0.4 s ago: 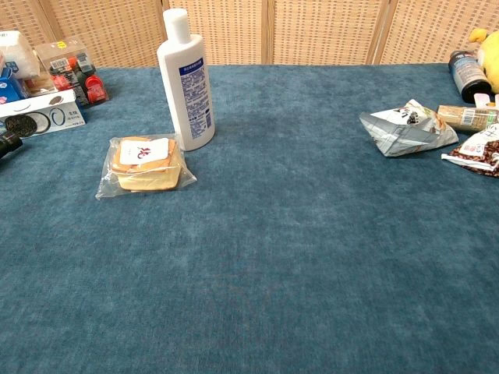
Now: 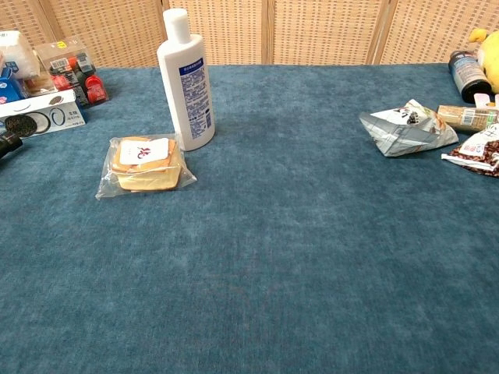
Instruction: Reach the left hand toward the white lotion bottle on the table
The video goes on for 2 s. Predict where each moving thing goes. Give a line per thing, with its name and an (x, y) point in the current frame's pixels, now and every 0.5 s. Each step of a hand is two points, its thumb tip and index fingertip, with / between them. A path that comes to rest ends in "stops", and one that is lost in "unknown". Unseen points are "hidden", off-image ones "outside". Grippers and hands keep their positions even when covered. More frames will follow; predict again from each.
left robot hand: outside outside (135, 72)/(111, 1) (183, 77)/(161, 5) (201, 84)/(181, 22)

